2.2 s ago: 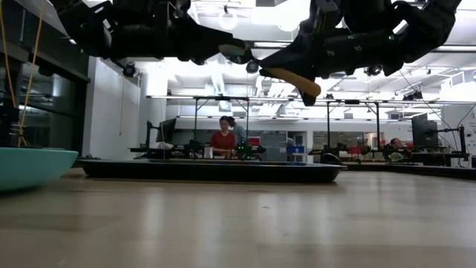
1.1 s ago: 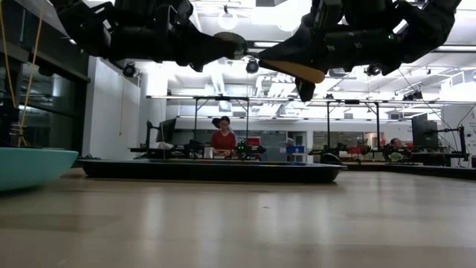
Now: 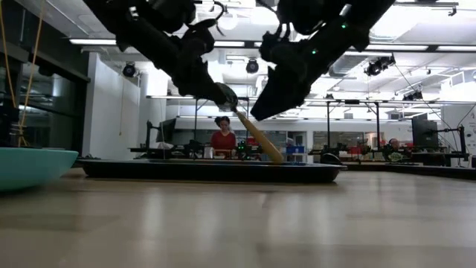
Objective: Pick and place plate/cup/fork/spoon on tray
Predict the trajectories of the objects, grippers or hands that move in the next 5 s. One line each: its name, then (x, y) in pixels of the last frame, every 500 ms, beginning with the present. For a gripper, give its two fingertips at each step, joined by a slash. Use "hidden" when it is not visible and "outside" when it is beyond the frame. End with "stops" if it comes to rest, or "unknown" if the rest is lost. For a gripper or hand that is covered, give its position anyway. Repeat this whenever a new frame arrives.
metal spoon with wooden handle: (248, 124) (254, 121) (257, 116) (260, 117) (275, 119) (282, 110) (285, 119) (274, 133) (272, 146) (280, 154) (293, 159)
black tray: (211, 171) (211, 171) (211, 171) (211, 171) (211, 171) (211, 171) (211, 171) (211, 171) (213, 171) (228, 172) (246, 173)
robot's left gripper: (224, 101)/(224, 100) (227, 95)/(227, 95) (230, 90)/(230, 90) (230, 91)/(231, 90) (209, 83)/(211, 82) (196, 45)/(196, 44) (195, 49)/(196, 48) stops
robot's right gripper: (254, 114)/(258, 119) (250, 118)/(255, 120) (245, 113)/(248, 115) (249, 118)/(250, 118) (266, 121)/(266, 121) (275, 99)/(275, 100) (276, 106)/(277, 107) (267, 136)/(267, 137) (267, 148)/(267, 148) (273, 156)/(273, 157) (284, 162)/(285, 162)

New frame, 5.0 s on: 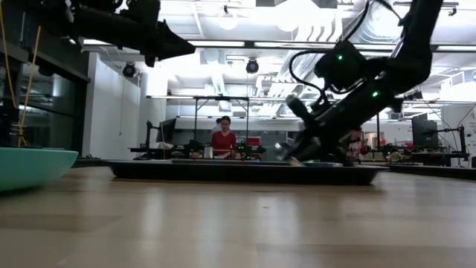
metal spoon with wooden handle: (293, 159) (321, 146) (320, 163) hidden hidden hidden hidden hidden hidden hidden hidden
robot's left gripper: (195, 50)/(195, 49) (195, 51)/(195, 50) (194, 53)/(195, 52) (194, 53)/(195, 52) (194, 54)/(195, 53) (194, 56)/(194, 55) (194, 55)/(194, 54) (194, 56)/(194, 55) (194, 56)/(195, 54) (162, 58)/(149, 42) (68, 131)/(31, 134)
robot's right gripper: (284, 162)/(285, 162) (311, 144)/(312, 145) (312, 168)/(313, 168) (311, 168)/(318, 172) (313, 167)/(321, 172) (310, 140)/(316, 145) (308, 136)/(314, 140) (290, 111)/(294, 114) (286, 100)/(290, 102) (288, 104)/(291, 106) (288, 106)/(292, 108)

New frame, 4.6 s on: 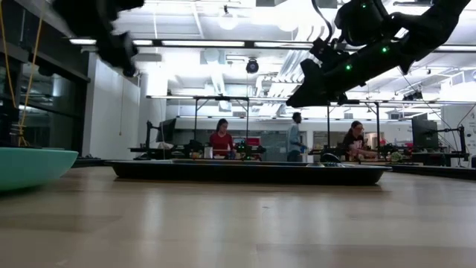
teal plate: (22, 168) (22, 168) (23, 162) (24, 155) (26, 153) (34, 146) (69, 77) (171, 100) (222, 125) (232, 141) (232, 150)
robot's left gripper: (135, 70)/(119, 51) (64, 141)/(27, 147) (67, 156)/(33, 160) (61, 165)/(34, 167) (52, 174)/(33, 177) (56, 148)/(55, 148) (100, 82)/(100, 82) (175, 62)/(175, 62) (207, 110)/(207, 110) (212, 135)/(212, 135) (212, 136)/(213, 137)

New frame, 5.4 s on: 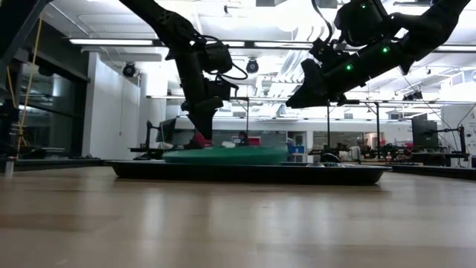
blue faceted cup: hidden hidden hidden hidden hidden hidden hidden (355, 46) (324, 76) (304, 119) (305, 138)
robot's left gripper: (206, 137)/(208, 138) (213, 113)/(217, 113) (210, 63)/(210, 58) (200, 37)/(198, 31) (200, 38)/(199, 32) (200, 37)/(199, 32) (200, 38)/(199, 32) (200, 38)/(199, 32) (200, 38)/(199, 32) (200, 40)/(199, 34) (200, 43)/(199, 37)
robot's right gripper: (287, 105)/(290, 107) (287, 106)/(291, 107) (281, 96)/(285, 98) (317, 43)/(316, 51) outside outside outside outside (318, 54)/(318, 54) (316, 117)/(316, 117) (317, 122)/(317, 122)

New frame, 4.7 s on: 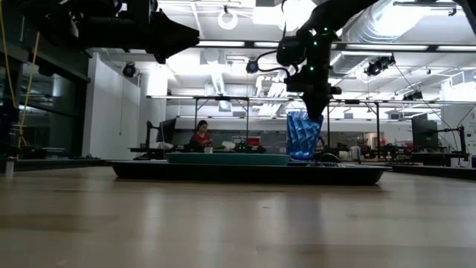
blue faceted cup: (304, 135) (306, 140) (308, 145) stops
robot's left gripper: (200, 40)/(200, 35) (200, 43)/(199, 37) (200, 43)/(199, 37) (200, 43)/(199, 37) (200, 43)/(199, 37) (197, 51)/(198, 47) (177, 42)/(177, 38) (178, 25)/(175, 17) (178, 23)/(175, 15) (155, 33)/(154, 33) (120, 45)/(120, 45)
robot's right gripper: (313, 123)/(313, 123) (318, 127)/(318, 127) (320, 134)/(320, 134) (320, 137)/(320, 137) (317, 138)/(323, 138) (306, 105)/(312, 107) (309, 68)/(312, 73) (302, 45)/(301, 54) (301, 29)/(298, 39) stops

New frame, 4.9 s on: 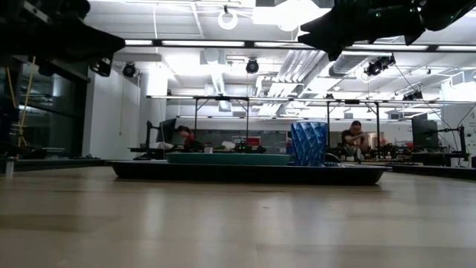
robot's left gripper: (125, 44)/(125, 44) (111, 56)/(111, 56) (111, 59)/(111, 59) stops
robot's right gripper: (301, 29)/(298, 39) (301, 30)/(298, 40) (301, 30)/(298, 40) (307, 41)/(305, 49) (337, 61)/(337, 61) (361, 48)/(361, 48) (375, 48)/(375, 48) (382, 81)/(382, 81) (383, 81)/(383, 81) (378, 69)/(378, 69) (381, 64)/(381, 64)

